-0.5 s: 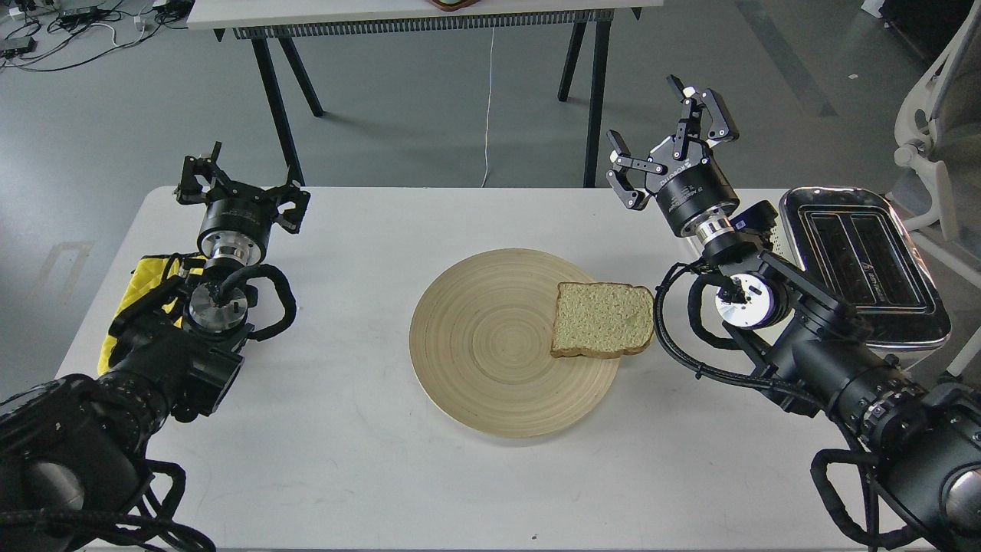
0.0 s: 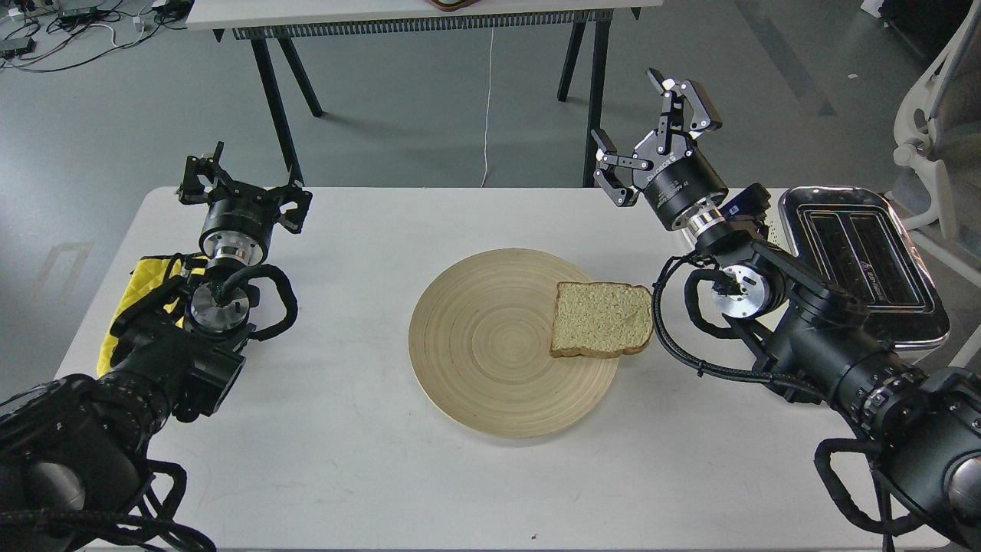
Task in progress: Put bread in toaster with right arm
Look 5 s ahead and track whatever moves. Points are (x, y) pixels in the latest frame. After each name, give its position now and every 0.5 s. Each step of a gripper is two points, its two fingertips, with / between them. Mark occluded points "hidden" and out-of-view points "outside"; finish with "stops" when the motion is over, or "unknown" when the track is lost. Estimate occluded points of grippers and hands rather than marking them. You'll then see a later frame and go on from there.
slice of bread: (602, 319) (602, 319) (602, 319) (602, 319) (602, 319) (602, 319) (600, 320) (589, 326) (580, 328) (579, 316) (632, 272)
robot's right gripper: (635, 84)/(588, 137) (549, 117)/(565, 161) (592, 188)/(626, 210) (609, 237)/(649, 251) (600, 238)/(635, 260) (615, 254)/(651, 278) (613, 277)/(650, 300) (593, 294)/(627, 315) (614, 306)/(624, 312) (627, 312)/(627, 312) (622, 250)/(622, 250)

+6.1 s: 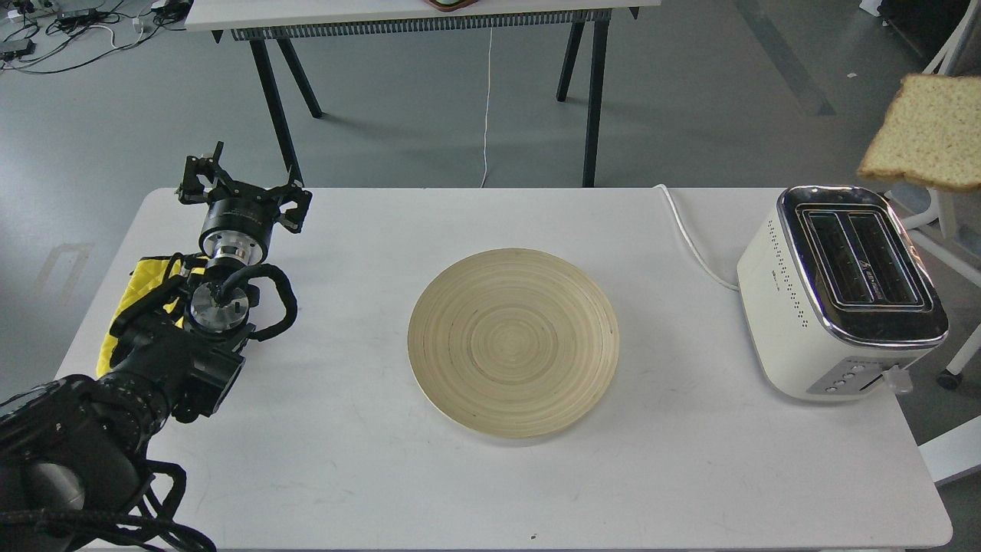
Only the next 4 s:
slice of bread: (935, 132) (946, 178) (933, 214) (917, 240) (910, 249) (895, 251) (867, 252) (853, 252) (855, 250)
robot's right gripper: outside outside outside outside outside (939, 214)/(964, 226) (895, 196)/(934, 216) (775, 83)/(783, 145) (621, 103)/(587, 163)

